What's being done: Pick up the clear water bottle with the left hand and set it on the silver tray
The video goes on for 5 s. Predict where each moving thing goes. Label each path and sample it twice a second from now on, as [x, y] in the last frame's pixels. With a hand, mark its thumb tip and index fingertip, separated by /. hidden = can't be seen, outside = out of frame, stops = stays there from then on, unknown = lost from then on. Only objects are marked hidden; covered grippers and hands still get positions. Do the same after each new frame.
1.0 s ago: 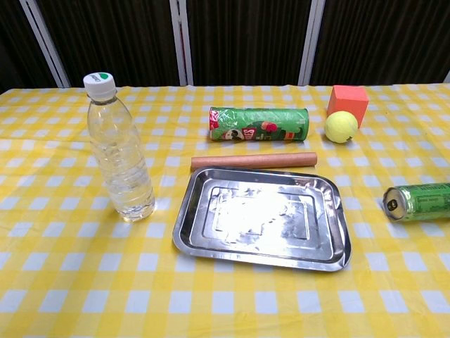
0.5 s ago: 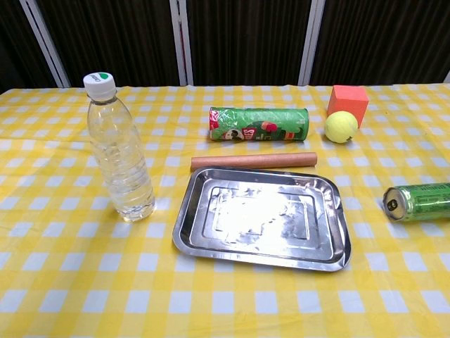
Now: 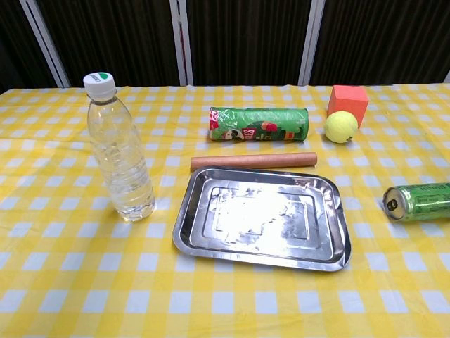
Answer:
clear water bottle: [120, 150] [120, 150] [123, 150] [122, 141] [130, 102] [144, 40] [74, 33] [75, 82] [74, 32] [28, 45] [70, 89]
five-fingered robot hand: outside [42, 158]/[67, 106] [114, 174]/[128, 134] [145, 169]/[155, 143] [158, 123]/[168, 106] [172, 47]/[188, 37] [101, 35]/[124, 31] [101, 99]/[125, 85] [91, 23]/[124, 15] [42, 39]/[73, 33] [93, 107]/[112, 90]

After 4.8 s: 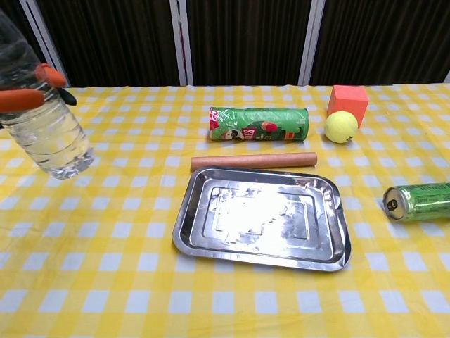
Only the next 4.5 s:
clear water bottle: [23, 86] [141, 94] [188, 94] [3, 76] [93, 100] [239, 130] [254, 158] [250, 171] stops
five-fingered robot hand: [43, 99]/[65, 82] [169, 120]/[183, 102] [216, 126]/[227, 107] [9, 86]/[30, 69] [116, 125]/[130, 107] [265, 159]/[267, 142] [277, 183]/[277, 165] [275, 215]/[272, 162] [167, 181]/[179, 110] outside

